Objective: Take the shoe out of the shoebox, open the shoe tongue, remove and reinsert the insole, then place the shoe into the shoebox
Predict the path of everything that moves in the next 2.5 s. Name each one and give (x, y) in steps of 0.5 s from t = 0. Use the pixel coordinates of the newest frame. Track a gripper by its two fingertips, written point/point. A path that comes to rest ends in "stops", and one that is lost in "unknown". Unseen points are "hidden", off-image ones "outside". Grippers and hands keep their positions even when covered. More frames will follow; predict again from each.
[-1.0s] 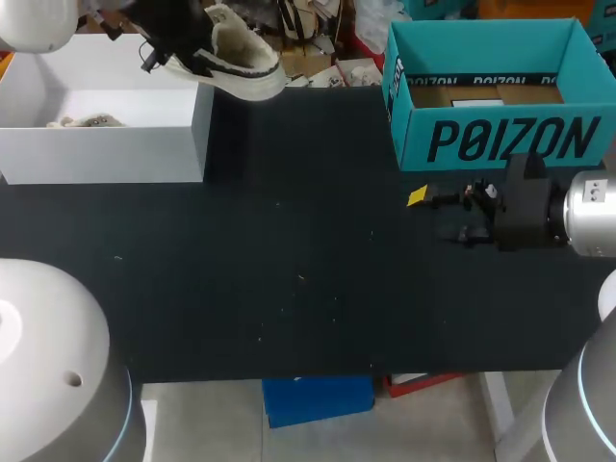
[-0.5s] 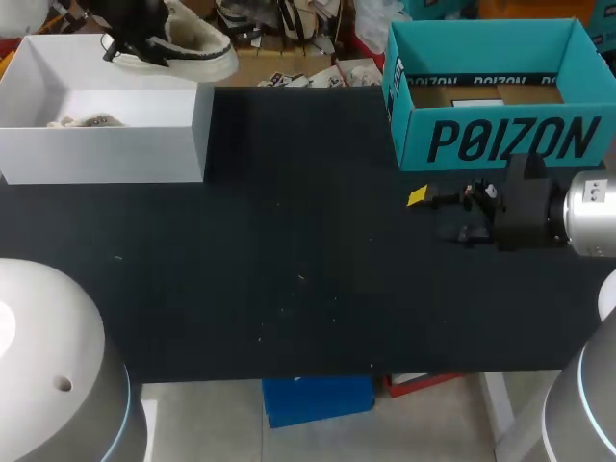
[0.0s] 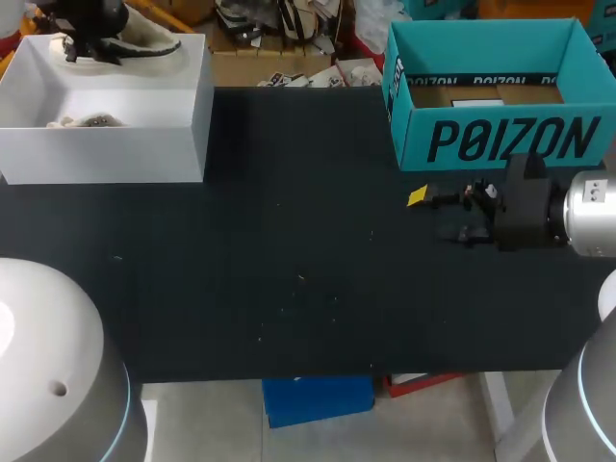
cream sneaker with black trim: (118, 44) (109, 52) (99, 61) (106, 82) (112, 96) (116, 101)
robot's left gripper: (119, 60)/(118, 61) (97, 60)/(96, 61) (105, 72)/(104, 73) (110, 92)/(109, 93) (118, 104)/(118, 105) (123, 105)/(121, 112)

